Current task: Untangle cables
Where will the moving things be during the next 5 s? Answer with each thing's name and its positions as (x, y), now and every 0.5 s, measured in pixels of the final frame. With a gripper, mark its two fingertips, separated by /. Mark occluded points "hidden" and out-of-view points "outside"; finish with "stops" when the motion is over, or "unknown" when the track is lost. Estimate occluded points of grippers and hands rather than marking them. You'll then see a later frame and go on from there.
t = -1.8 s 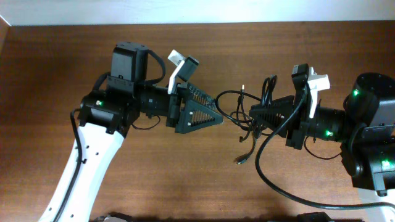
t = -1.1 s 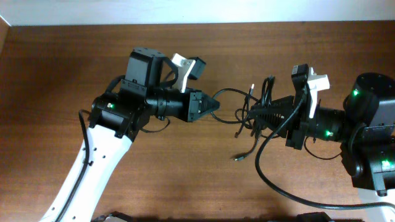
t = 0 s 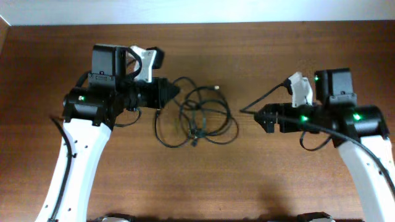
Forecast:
thin black cable: (199, 122) (230, 120) (221, 116) (210, 113) (200, 114) (229, 123) (253, 128) (249, 126) (268, 98) (278, 91) (314, 89)
long black cable: (207, 114) (239, 118) (248, 104) (233, 107) (213, 114) (232, 126) (253, 133) (252, 123) (199, 122) (171, 117) (170, 126)
medium black cable: (180, 117) (227, 109) (214, 89) (203, 88) (200, 101) (231, 121) (252, 123) (250, 120) (187, 125) (151, 123) (146, 133)
robot's left gripper: (177, 90)/(177, 90) (223, 87)/(223, 87) (181, 60)/(181, 60) (164, 55)/(164, 55) (191, 72)/(191, 72) (235, 93)/(235, 93) (263, 93)/(263, 93) (250, 85)/(250, 85) (160, 102)/(160, 102) (121, 97)/(139, 98) (128, 108)/(161, 108)
robot's right gripper: (256, 117)/(284, 116) (258, 112)/(286, 110) (290, 112)/(322, 118) (298, 114)/(328, 123) (275, 107)/(291, 109) (255, 111)/(260, 113) (256, 111)/(261, 114) (262, 113)/(262, 113) (277, 79)/(278, 80) (303, 70)/(303, 70) (345, 66)/(345, 66)

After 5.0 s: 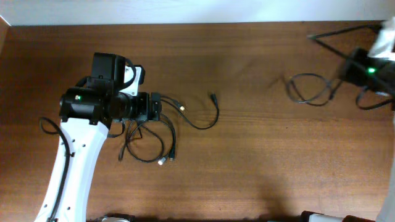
thin black cable: (314, 89) (389, 125) (384, 134) (379, 144) (374, 154) stops
long black cable: (170, 126) (170, 126) (170, 126) (170, 126) (170, 126) (170, 126) (170, 126) (185, 118) (223, 100) (261, 81) (268, 78)
medium black cable: (146, 133) (146, 133) (146, 133) (146, 133) (146, 133) (146, 133) (146, 133) (162, 126) (204, 107) (246, 89) (258, 93)
robot's left gripper: (128, 108)/(161, 108) (128, 108)/(161, 108) (128, 108)/(161, 108) (128, 108)/(161, 108) (125, 107)/(158, 107) (92, 104)/(128, 109) (103, 105)/(137, 109) (104, 105)/(138, 109) (104, 105)/(138, 109) (104, 105)/(138, 109) (108, 105)/(141, 109)
robot's right gripper: (345, 66)/(345, 66) outside outside outside (297, 80)/(326, 81) (209, 115)/(227, 96) (184, 131)/(190, 122) (224, 100)/(224, 100) (267, 22)/(267, 22) (311, 44)/(311, 44) (306, 46)/(306, 46)

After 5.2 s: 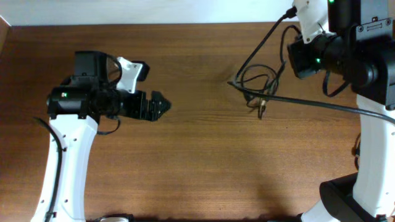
long black cable: (267, 76) (252, 80) (244, 84) (244, 88) (248, 93) (253, 97) (295, 98) (328, 98) (338, 93) (339, 100) (339, 111)
medium black cable: (258, 93) (238, 91) (229, 98) (208, 112) (179, 125) (149, 125) (109, 136) (119, 138) (165, 142) (186, 147) (197, 143)
robot's left gripper: (142, 101)/(168, 105) (192, 110)/(214, 98) (198, 109)/(218, 90) (205, 104)/(205, 104) (159, 114)/(159, 114) (122, 118)/(122, 118) (64, 143)/(64, 143) (68, 139)/(68, 139) (145, 115)/(145, 115) (176, 115)/(176, 115) (185, 108)/(185, 108)
robot's right gripper: (295, 46)/(295, 46) (263, 49)/(263, 49) (249, 60)/(249, 60) (246, 59)/(246, 59) (358, 40)/(358, 39) outside outside outside outside (386, 57)/outside (349, 67)/(371, 80)

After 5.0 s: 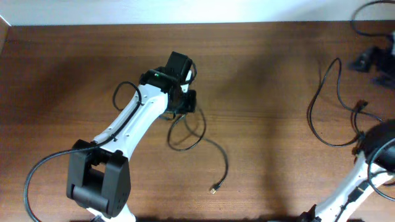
medium black cable: (197, 143) (214, 110) (217, 102) (256, 71) (288, 61) (306, 62) (307, 65) stops
robot's left gripper: (185, 108)/(185, 108) (208, 84)/(208, 84) (212, 70)/(212, 70) (191, 85)/(210, 89) (186, 101)/(213, 112) (185, 101)/(212, 112) (177, 87)/(207, 96) (147, 81)/(181, 83) (147, 81)/(181, 83) (140, 89)/(175, 91) (131, 122)/(165, 127)
robot's right gripper: (349, 67)/(371, 80) (249, 67)/(269, 64) (221, 73)/(226, 70) (260, 55)/(260, 55) (340, 14)/(340, 14) (330, 22)/(361, 31) (321, 49)/(357, 52) (269, 63)/(305, 53) stops

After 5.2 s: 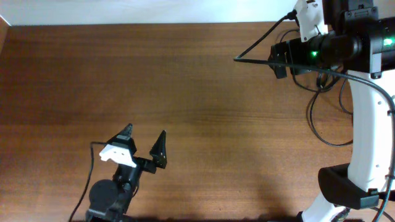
robot's left gripper: (132, 124)/(163, 130) (122, 130)/(153, 134) (121, 133)/(153, 138) stops
robot's right gripper: (270, 63)/(306, 53) (270, 63)/(306, 53) (270, 63)/(306, 53) (270, 63)/(306, 53) (271, 63)/(308, 53) (264, 16)/(306, 0) (257, 39)/(296, 20) (277, 82)/(317, 65) (274, 126)/(311, 113) (270, 138)/(303, 128) (283, 135)/(316, 131)

